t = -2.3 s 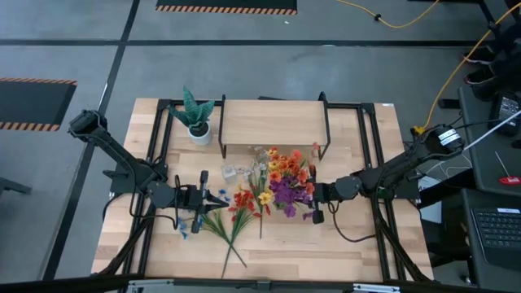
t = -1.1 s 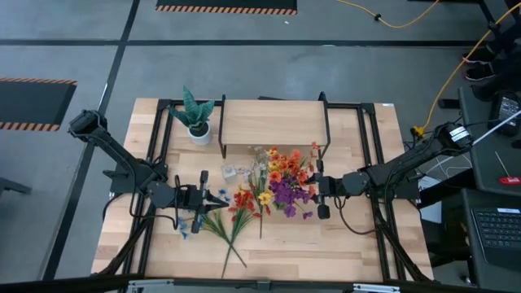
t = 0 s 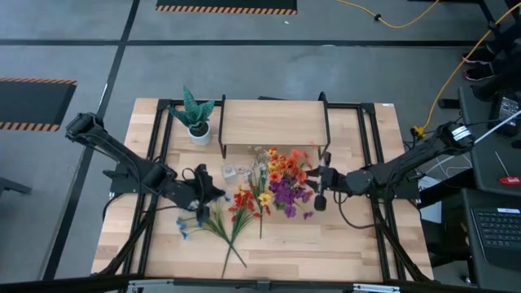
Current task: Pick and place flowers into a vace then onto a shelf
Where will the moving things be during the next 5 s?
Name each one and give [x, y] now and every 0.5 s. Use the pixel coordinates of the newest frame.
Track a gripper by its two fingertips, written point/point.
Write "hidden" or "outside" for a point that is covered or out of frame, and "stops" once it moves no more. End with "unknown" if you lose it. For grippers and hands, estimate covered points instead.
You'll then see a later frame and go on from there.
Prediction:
robot's left gripper: [225, 194]/[225, 194] [224, 212]/[224, 212] [226, 224]/[226, 224] [231, 222]/[232, 224] [235, 225]/[240, 231] [233, 228]/[238, 235] [232, 228]/[238, 236] [232, 229]/[238, 236] [232, 231]/[239, 239] [233, 230]/[240, 237] [234, 229]/[239, 234]
robot's right gripper: [297, 177]/[298, 173] [300, 176]/[300, 175] [300, 177]/[300, 177] [300, 177]/[300, 177] [300, 183]/[300, 183] stops

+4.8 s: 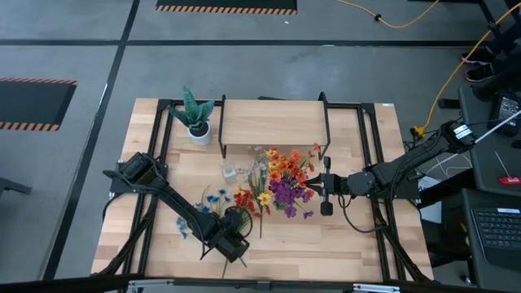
red flower bunch: [242, 216] [246, 216] [241, 216] [233, 195] [224, 169] [220, 152] [224, 150] [227, 150] [228, 149] [230, 145] [231, 141]
robot's left gripper: [234, 229]/[241, 236] [235, 231]/[236, 232] [230, 232]/[230, 232] [217, 228]/[218, 228] [207, 194]/[207, 195] [213, 165]/[214, 166] [221, 173]/[221, 173] [219, 163]/[220, 163] [224, 157]/[224, 157] [228, 151]/[228, 151] [232, 149]/[233, 150]

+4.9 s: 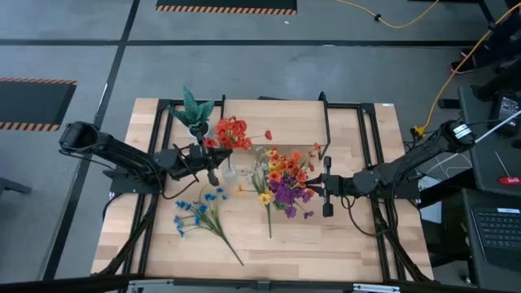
red flower bunch: [232, 141] [225, 141] [233, 148] [235, 149] [243, 146] stops
robot's left gripper: [232, 149]/[233, 150] [228, 152]/[228, 152] [233, 158]/[233, 158] [233, 159]/[234, 160] [232, 158]/[234, 163] [227, 153]/[231, 162] [222, 166]/[225, 173] [228, 198]/[228, 198] [227, 222]/[227, 222] [218, 250]/[218, 250] [228, 234]/[228, 234]
robot's right gripper: [300, 185]/[300, 184] [300, 185]/[300, 184] [300, 185]/[300, 184] [300, 185]/[300, 184] [300, 185]/[300, 185] [300, 186]/[300, 185] [300, 186]/[300, 185] [300, 186]/[300, 186] [300, 185]/[300, 184] [303, 200]/[303, 199] [307, 203]/[307, 202]

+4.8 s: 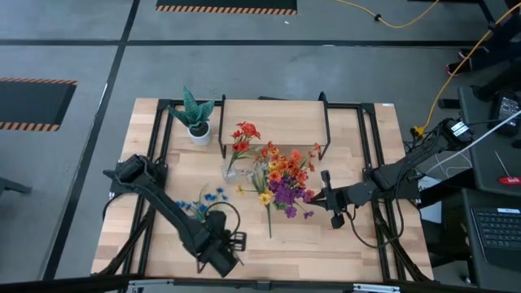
blue flower bunch: [207, 221] [207, 221] [207, 221] [207, 221] [207, 221] [211, 217] [216, 213] stops
robot's left gripper: [226, 238]/[226, 238] [226, 233]/[227, 233] [221, 234]/[228, 235] [218, 237]/[227, 238] [219, 237]/[228, 238] [218, 235]/[225, 236] [217, 238]/[220, 239] [217, 242]/[222, 244] [214, 240]/[224, 242] [216, 238]/[226, 240] [216, 234]/[225, 236]

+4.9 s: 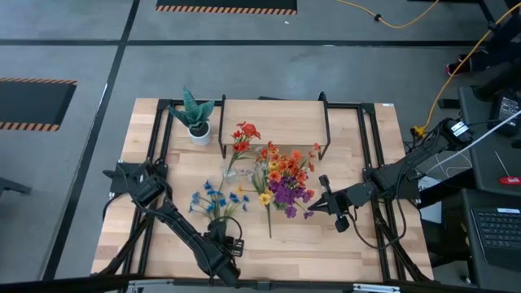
blue flower bunch: [217, 213] [217, 213] [219, 211] [224, 207] [229, 203] [235, 196] [243, 186] [244, 175] [240, 166] [250, 169] [270, 181]
robot's left gripper: [216, 235]/[225, 237] [216, 232]/[225, 234] [221, 233]/[222, 233] [212, 243]/[212, 243] [215, 230]/[215, 230] [224, 224]/[224, 225] [235, 205]/[235, 205] [236, 203]/[236, 203] [230, 197]/[231, 197] [232, 196]/[232, 196] [245, 194]/[245, 194]

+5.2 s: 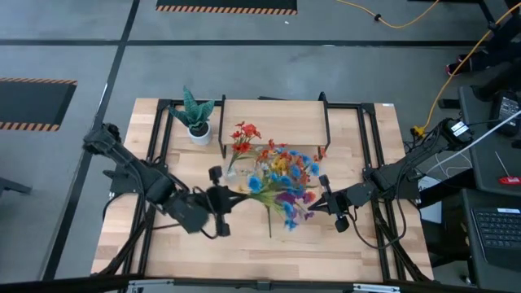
blue flower bunch: [278, 186] [253, 167] [233, 153] [231, 152] [229, 150] [233, 148] [239, 147] [243, 147] stops
robot's left gripper: [247, 195]/[248, 195] [231, 171]/[231, 171] [226, 162]/[226, 162] [231, 164]/[231, 164] [229, 156]/[229, 156] [227, 158]/[227, 158] [231, 157]/[231, 157] [234, 161]/[235, 161] [235, 162]/[236, 163] stops

